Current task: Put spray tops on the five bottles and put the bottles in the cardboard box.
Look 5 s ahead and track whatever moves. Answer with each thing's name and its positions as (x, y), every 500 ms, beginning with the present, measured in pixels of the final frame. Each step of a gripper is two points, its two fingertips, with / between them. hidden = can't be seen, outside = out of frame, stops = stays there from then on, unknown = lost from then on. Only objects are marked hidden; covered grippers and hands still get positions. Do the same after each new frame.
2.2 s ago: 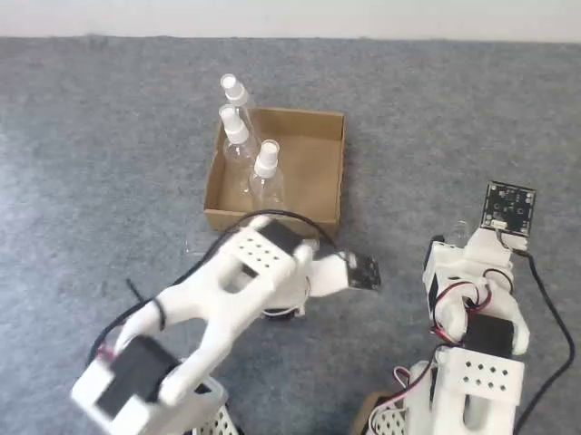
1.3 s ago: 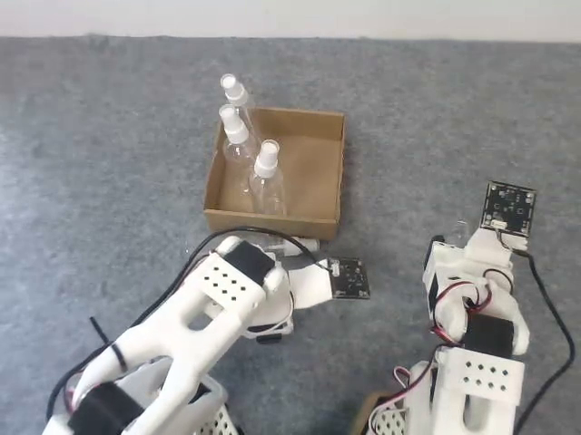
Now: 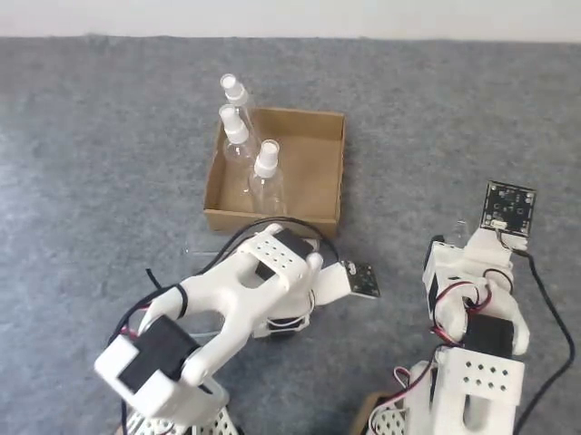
white spray top: hidden hidden hidden hidden hidden hidden hidden hidden (222, 181) (205, 186) (190, 196)
clear plastic bottle: (455, 254) (453, 253) (452, 253) (450, 253) (444, 252) (437, 251) (431, 251) (425, 250) (415, 249) (397, 248) (377, 248)
left gripper: (275, 295)/(279, 314) (265, 289)/(271, 306) (255, 282)/(264, 298) (245, 275)/(256, 291) (249, 252)/(265, 262) (253, 229)/(273, 233) (245, 205)/(270, 208) (230, 179)/(259, 186) (211, 157)/(243, 167) (189, 164)/(225, 174) (169, 177)/(207, 185)
right gripper: (438, 236)/(481, 241) (436, 235)/(480, 241) (435, 235)/(478, 240) (433, 235)/(477, 240) (426, 234)/(470, 239) (419, 234)/(464, 238) (413, 234)/(458, 237) (406, 234)/(453, 236) (396, 234)/(444, 234) (375, 237)/(421, 231) (353, 239)/(396, 229)

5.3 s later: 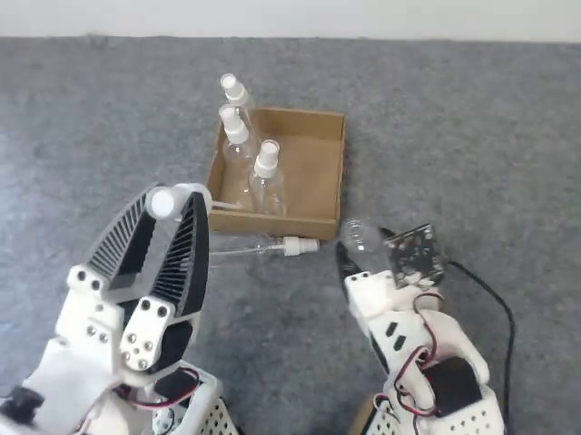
white spray top: (182, 201) (174, 199) (181, 198) (231, 193) (252, 196) (258, 198) (256, 198) (261, 200) (266, 201) (261, 200) (258, 203)
clear plastic bottle: (366, 248) (340, 247) (320, 257) (320, 257) (320, 257) (319, 255) (319, 254) (324, 252) (328, 250) (324, 250) (315, 251)
left gripper: (156, 185)/(197, 191) (145, 185)/(185, 187) (151, 183)/(190, 185) (203, 176)/(241, 179) (229, 178)/(265, 183) (237, 180)/(272, 187) (234, 180)/(269, 188) (240, 181)/(273, 189) (246, 181)/(279, 189) (240, 181)/(274, 188) (235, 184)/(271, 192)
right gripper: (340, 241)/(381, 227) (310, 238)/(349, 219) (290, 254)/(327, 231) (289, 255)/(325, 231) (289, 253)/(326, 229) (288, 252)/(325, 228) (289, 250)/(326, 226) (294, 247)/(330, 225) (297, 243)/(335, 222) (293, 244)/(330, 222) (285, 248)/(321, 224)

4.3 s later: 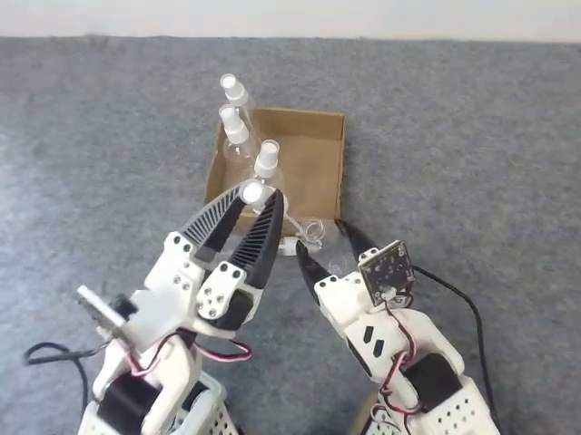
white spray top: (267, 200) (253, 199) (265, 206) (270, 207) (272, 206) (276, 206) (276, 206) (293, 217) stops
clear plastic bottle: (329, 248) (316, 252) (315, 250) (319, 247) (319, 247) (319, 247) (318, 241) stops
left gripper: (247, 181)/(280, 188) (230, 181)/(266, 188) (242, 188)/(278, 196) (251, 188)/(284, 197) (256, 186)/(286, 194) (261, 188)/(290, 194) (261, 188)/(290, 194) (281, 197)/(310, 209) (284, 204)/(321, 223) (254, 201)/(297, 218) (244, 191)/(283, 201)
right gripper: (298, 240)/(336, 219) (286, 249)/(322, 226) (285, 246)/(321, 222) (289, 242)/(325, 220) (289, 242)/(325, 220) (289, 242)/(325, 220) (287, 237)/(322, 213) (285, 230)/(322, 206) stops

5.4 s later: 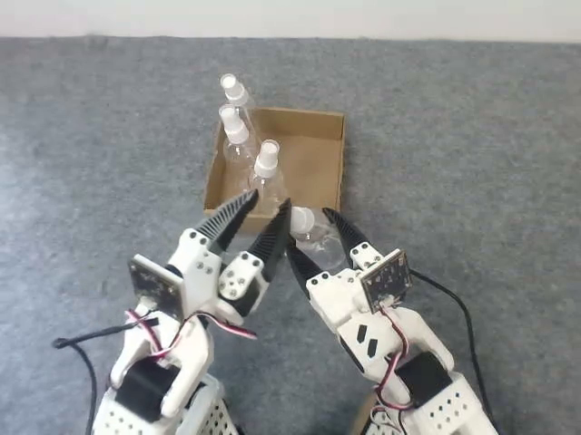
white spray top: (297, 220) (296, 222) (283, 231) (315, 215) (347, 198) (367, 187) (377, 167) (352, 146) (319, 160) (315, 188) (335, 186)
clear plastic bottle: (320, 237) (320, 240) (314, 248) (337, 239) (360, 229) (376, 223) (387, 205) (362, 186) (327, 197) (327, 205) (332, 194)
left gripper: (258, 189)/(290, 198) (280, 198)/(312, 211) (280, 198)/(312, 211) (262, 205)/(301, 220) (244, 211)/(290, 229) (243, 216)/(299, 237) (245, 217)/(303, 238) (246, 217)/(303, 238) (247, 217)/(303, 237) (249, 213)/(301, 235) (224, 203)/(278, 214)
right gripper: (286, 231)/(322, 208) (286, 234)/(322, 211) (282, 247)/(317, 217) (307, 230)/(344, 211) (332, 213)/(371, 204) (348, 201)/(390, 196) (357, 182)/(402, 174) (331, 166)/(379, 154) (296, 183)/(341, 167) (294, 196)/(339, 175) (308, 186)/(352, 173)

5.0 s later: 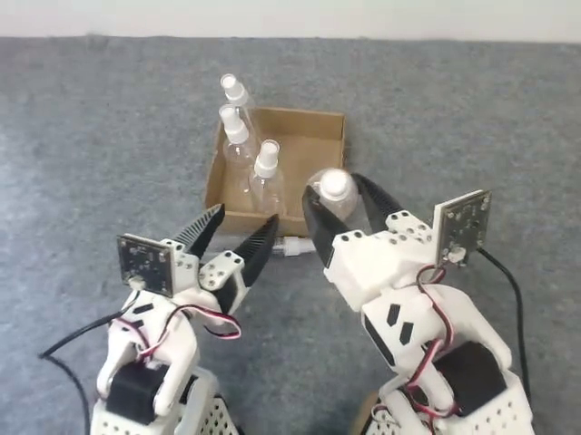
white spray top: (335, 186) (332, 168) (328, 138) (313, 119) (315, 103) (316, 100) (317, 100) (319, 99) (329, 95) stops
clear plastic bottle: (332, 194) (336, 186) (336, 161) (326, 144) (326, 129) stops
left gripper: (224, 203)/(278, 214) (177, 195)/(229, 193) (162, 194)/(215, 188) (153, 194)/(206, 184) (151, 194)/(203, 183) stops
right gripper: (308, 186)/(352, 173) (308, 171)/(351, 163) (306, 144)/(348, 140) (295, 124)/(335, 119) (300, 111)/(339, 109) (302, 108)/(340, 109) (302, 108)/(339, 111) (303, 107)/(340, 111) (308, 109)/(354, 111) (308, 109)/(355, 112) (312, 116)/(359, 119)

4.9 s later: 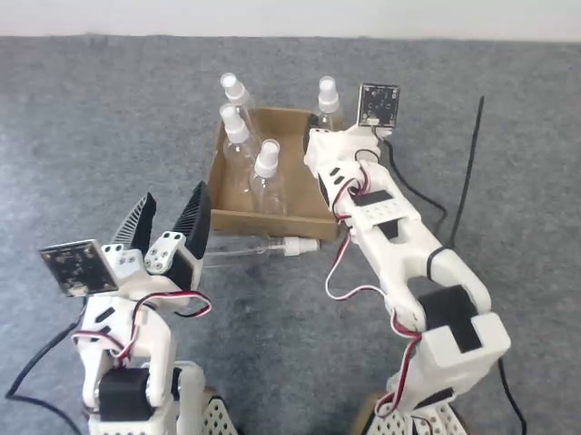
left gripper: (149, 191)/(202, 180) (149, 192)/(202, 180) (150, 192)/(202, 180) (100, 209)/(149, 186) (56, 240)/(101, 206) (49, 245)/(92, 209) (46, 246)/(90, 209) stops
right gripper: (311, 113)/(359, 116) (315, 129)/(362, 130) (320, 146)/(367, 145) (325, 171)/(372, 170) (303, 204)/(347, 195) (246, 257)/(285, 237) (230, 250)/(268, 234) (214, 243)/(251, 231) (202, 239)/(238, 229) (210, 248)/(241, 234) (238, 271)/(254, 238)

